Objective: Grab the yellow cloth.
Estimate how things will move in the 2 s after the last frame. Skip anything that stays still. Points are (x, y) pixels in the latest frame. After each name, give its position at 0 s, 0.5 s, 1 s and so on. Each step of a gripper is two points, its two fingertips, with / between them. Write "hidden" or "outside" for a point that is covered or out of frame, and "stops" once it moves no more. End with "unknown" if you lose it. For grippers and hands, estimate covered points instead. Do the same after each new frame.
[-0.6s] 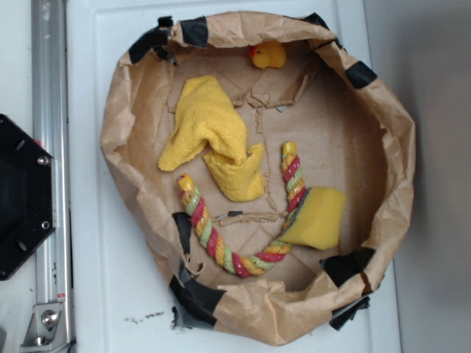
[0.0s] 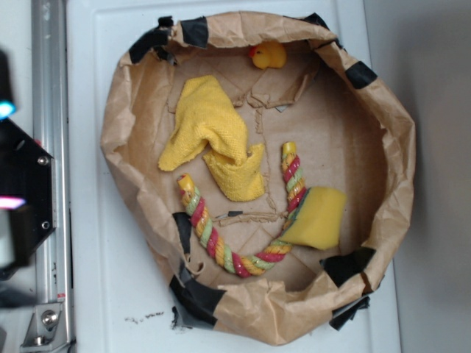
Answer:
yellow cloth: (213, 137) (213, 137) (213, 137) (221, 134) (227, 132)
gripper: outside outside (218, 118)/(208, 140) (219, 113)/(209, 133) (219, 110)/(210, 129)

